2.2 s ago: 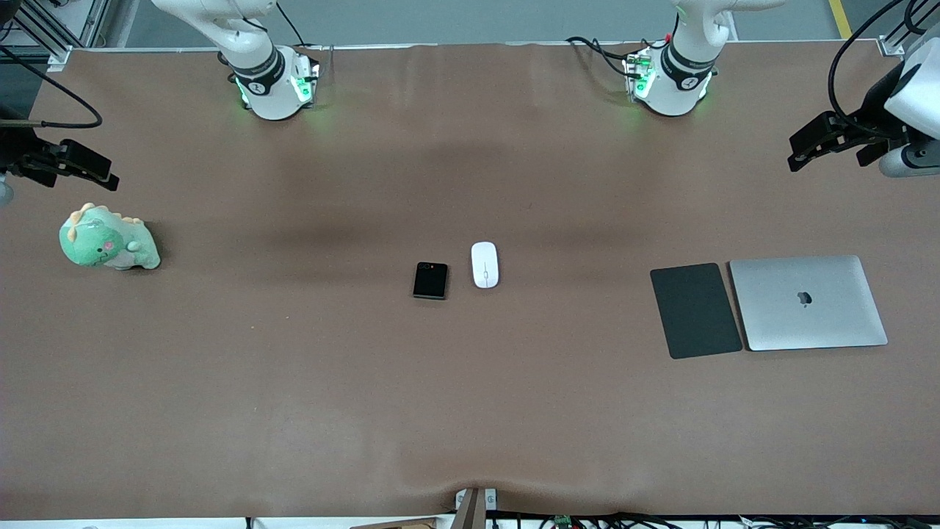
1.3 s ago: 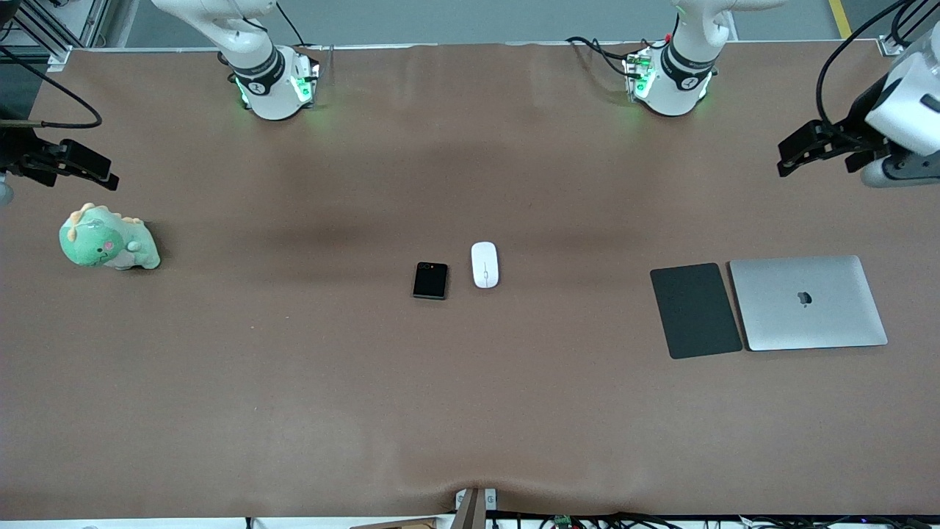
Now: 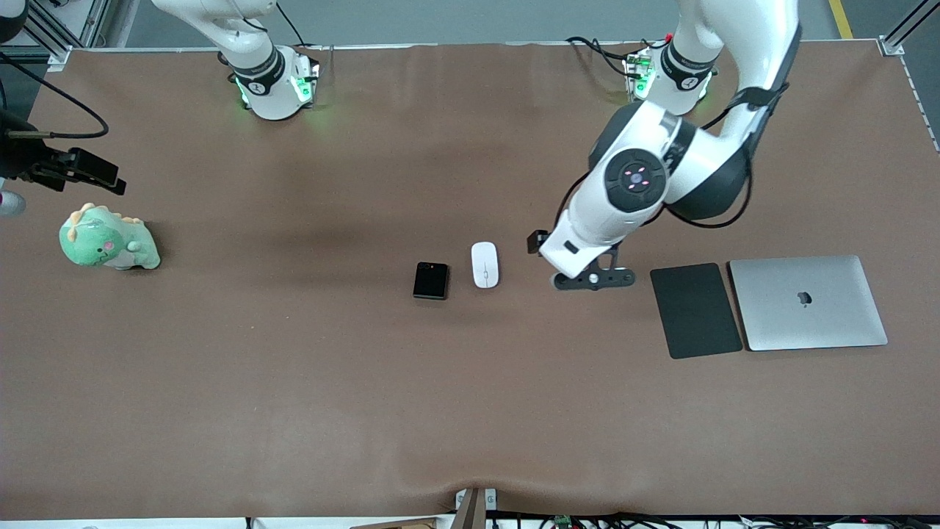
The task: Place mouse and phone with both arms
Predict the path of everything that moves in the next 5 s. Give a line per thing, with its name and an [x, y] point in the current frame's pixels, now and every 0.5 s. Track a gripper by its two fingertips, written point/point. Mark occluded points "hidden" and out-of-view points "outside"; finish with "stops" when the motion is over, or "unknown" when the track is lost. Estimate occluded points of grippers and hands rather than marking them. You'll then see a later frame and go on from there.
white computer mouse: [485, 264] [485, 264] [485, 264] hidden hidden hidden hidden hidden [664, 317] [675, 319] [692, 320]
robot's left gripper: [541, 252]/[588, 249] [503, 260]/[546, 257] [473, 263]/[513, 261] [465, 267]/[503, 264] [469, 268]/[505, 263] [472, 266]/[498, 263] [475, 275]/[499, 272] [523, 301]/[550, 297] [618, 317]/[647, 315] [710, 326]/[738, 326] [697, 329]/[722, 327]
robot's right gripper: [67, 186]/[122, 189] [68, 188]/[124, 191] [97, 202]/[148, 205] [94, 206]/[145, 209] [109, 209]/[157, 209] [144, 220]/[191, 218] [190, 231]/[236, 225] [251, 265]/[293, 259] [301, 283]/[343, 280] [351, 288]/[391, 287] [385, 287]/[423, 288]

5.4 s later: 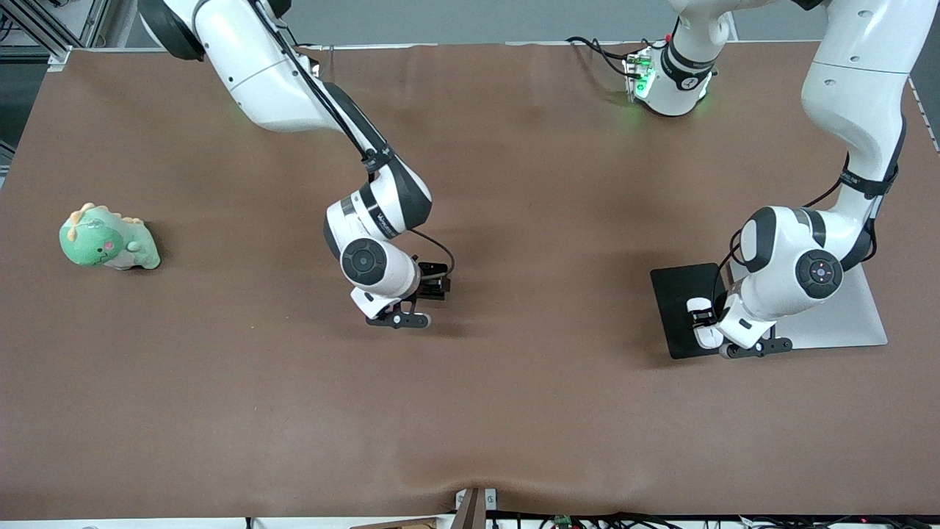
small black phone: [430, 281] [430, 281] [430, 281] [414, 280] [367, 279] [317, 277] [267, 275] [225, 271] [217, 267] stops
robot's left gripper: [692, 325]/[716, 322] [689, 320]/[713, 317] [687, 317]/[711, 314] [687, 316]/[711, 314] [687, 316]/[711, 314] [684, 318]/[717, 316] [704, 330]/[746, 328] [771, 310]/[826, 306] [798, 243]/[861, 238] [795, 190]/[861, 186] [782, 168]/[848, 165]
robot's right gripper: [402, 285]/[440, 287] [412, 280]/[449, 281] [417, 280]/[451, 281] [400, 270]/[431, 273] [350, 279]/[383, 282] [291, 271]/[324, 274] [250, 271]/[282, 271] [209, 274]/[238, 272] [202, 270]/[230, 268] [201, 265]/[229, 263] [193, 267]/[228, 265]

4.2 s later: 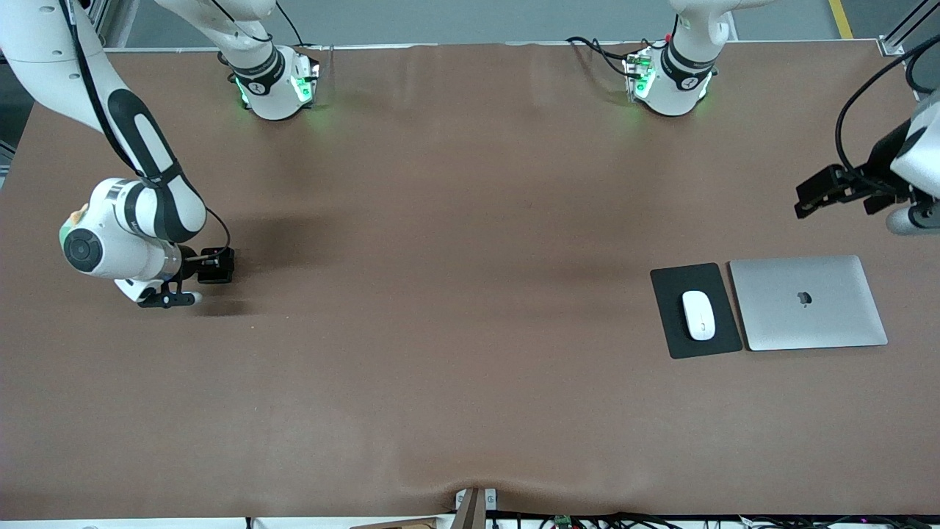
robot's left gripper: [800, 214]/[865, 210] [787, 174]/[853, 171] [778, 168]/[843, 166] stops
robot's right gripper: [202, 268]/[230, 266] [198, 263]/[231, 262] [183, 273]/[219, 270] [155, 293]/[197, 287] [102, 317]/[153, 309] [20, 325]/[87, 315] [3, 246]/[77, 235] [51, 215]/[118, 201] [62, 196]/[122, 183] stops

